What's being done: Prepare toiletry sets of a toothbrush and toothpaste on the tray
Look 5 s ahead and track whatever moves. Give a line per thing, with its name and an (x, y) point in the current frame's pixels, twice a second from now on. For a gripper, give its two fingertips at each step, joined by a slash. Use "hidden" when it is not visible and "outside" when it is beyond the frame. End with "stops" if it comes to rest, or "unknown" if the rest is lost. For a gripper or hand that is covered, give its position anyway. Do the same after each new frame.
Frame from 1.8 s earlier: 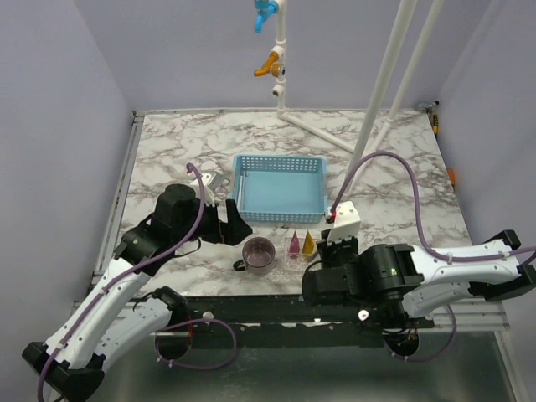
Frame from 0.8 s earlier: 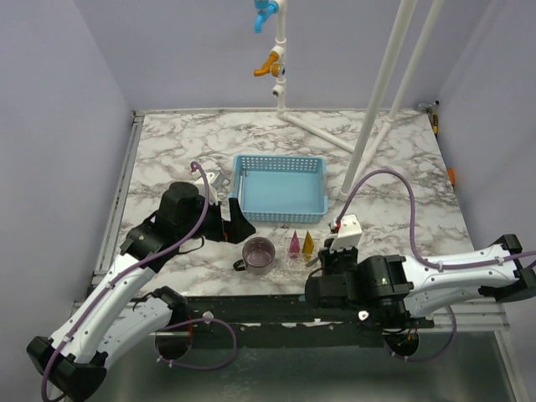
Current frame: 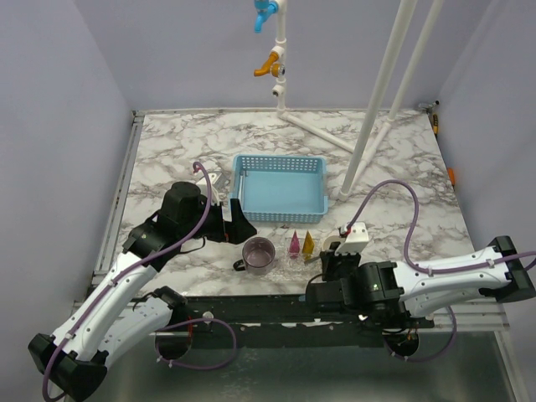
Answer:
robot's left gripper: (232, 226)/(256, 230) (233, 226)/(256, 230) (234, 226)/(257, 230) (234, 226)/(257, 230) (234, 226)/(258, 229) (242, 207)/(265, 208) (239, 190)/(263, 188) (226, 183)/(243, 180) (226, 192)/(238, 191) (228, 185)/(232, 185) (227, 184)/(227, 184)
robot's right gripper: (325, 252)/(325, 252) (325, 251)/(325, 251) (323, 252)/(326, 252) (323, 252)/(329, 252) (323, 250)/(330, 250) (324, 246)/(333, 246) (322, 246)/(331, 246) (328, 245)/(337, 245) (326, 249)/(335, 249) (322, 252)/(330, 252) (322, 254)/(330, 253)

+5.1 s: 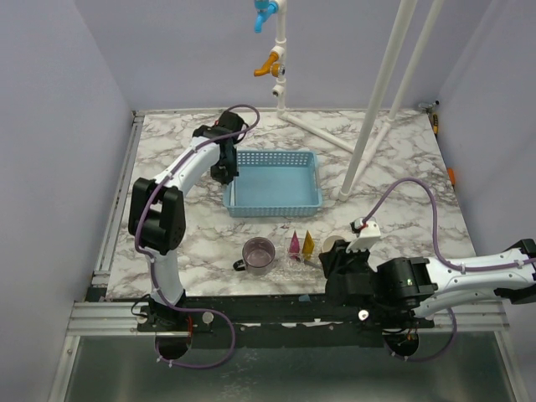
blue plastic basket: (273, 183) (268, 180) (263, 177) (260, 177) (260, 178) (255, 169) (260, 181) (270, 188) stops
white toothbrush: (234, 186) (227, 182) (221, 178) (219, 177) (219, 178) (220, 171) (235, 185) (255, 195) stops
robot's left gripper: (225, 183)/(225, 183) (214, 168)/(214, 168) (213, 172)/(213, 172) (213, 174)/(213, 174) (212, 172)/(212, 172) (208, 161)/(208, 161) (212, 172)/(212, 172) (223, 191)/(223, 191) (222, 198)/(231, 197) (218, 187)/(235, 184) (203, 187)/(225, 183)
robot's right gripper: (321, 254)/(329, 253) (320, 254)/(328, 253) (319, 255)/(327, 254) (317, 256)/(325, 255) (316, 257)/(324, 256) (314, 257)/(323, 256) (313, 258)/(322, 257) (312, 258)/(321, 257) (300, 238)/(313, 236) (273, 202)/(287, 200) (262, 186)/(279, 187)

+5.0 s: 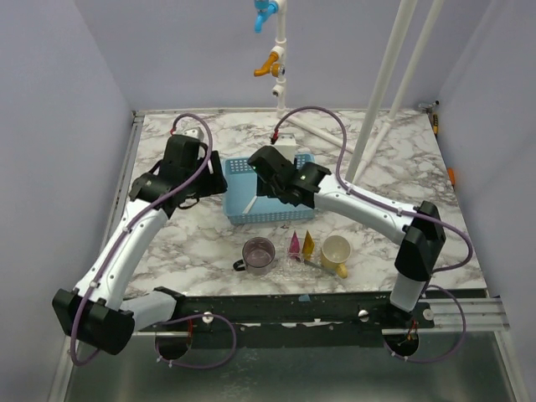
white toothbrush: (255, 195) (255, 195) (255, 195) (255, 195) (256, 194) (255, 193) (255, 181) (254, 168) (259, 170) (269, 187) (279, 213)
robot's left gripper: (203, 187)/(225, 183) (199, 200)/(224, 198) (203, 199)/(228, 198) (206, 200)/(230, 199) (207, 200)/(231, 199) (207, 200)/(231, 199) (209, 200)/(233, 200) (209, 201)/(233, 200) (215, 201)/(238, 202) (232, 203)/(252, 208) (245, 206)/(258, 217)
robot's right gripper: (262, 186)/(278, 187) (254, 184)/(269, 186) (252, 187)/(266, 190) (251, 191)/(262, 193) (257, 193)/(258, 193) (258, 190)/(258, 190) (255, 175)/(255, 175) (257, 152)/(257, 152) (260, 160)/(260, 160) (264, 175)/(264, 175) (274, 206)/(274, 206)

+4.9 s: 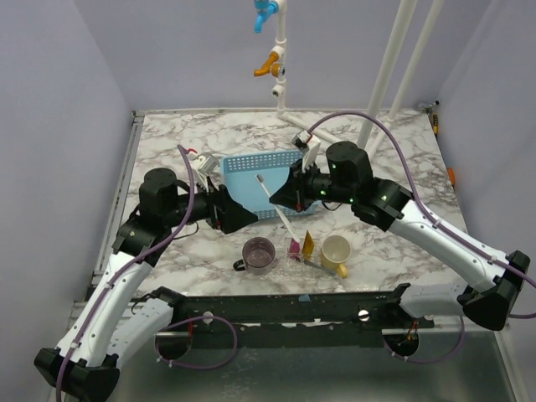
white toothbrush: (278, 209) (282, 231) (283, 243) (281, 242) (279, 242) (279, 247) stops
robot's left gripper: (244, 207)/(258, 217) (254, 205)/(261, 219) (259, 214)/(259, 226) (259, 217)/(259, 223) (261, 218)/(261, 219) (261, 220)/(261, 220) (268, 236)/(268, 236) (272, 238)/(272, 238) (270, 235)/(270, 235) (271, 236)/(271, 236) (275, 241)/(275, 241)
robot's right gripper: (271, 198)/(271, 198) (278, 229)/(278, 229) (274, 234)/(274, 234) (272, 233)/(272, 233) (271, 234)/(271, 234) (272, 239)/(272, 230) (283, 224)/(290, 214) (307, 208)/(320, 201) (309, 212)/(322, 206) (309, 216)/(323, 209) (309, 218)/(323, 212)

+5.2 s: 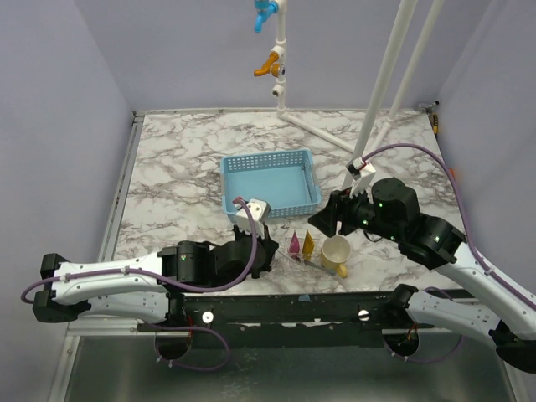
white toothbrush: (279, 250) (278, 255) (277, 257) hidden hidden hidden hidden hidden (283, 265) stops
robot's left gripper: (276, 244)/(276, 244) (276, 248)/(276, 248) (278, 249)/(278, 249) (280, 250)/(280, 250) (280, 250)/(280, 250) (275, 251)/(279, 251) (272, 250)/(281, 251) (267, 238)/(289, 243) (243, 210)/(272, 214) (209, 191)/(243, 192) (187, 185)/(220, 182)
robot's right gripper: (309, 219)/(322, 213) (309, 223)/(322, 217) (308, 227)/(322, 221) (308, 228)/(322, 223) (309, 229)/(322, 223) (308, 230)/(322, 224) (308, 230)/(322, 224) (308, 226)/(324, 221) (309, 212)/(329, 207) (329, 186)/(355, 184) (372, 159)/(399, 165)

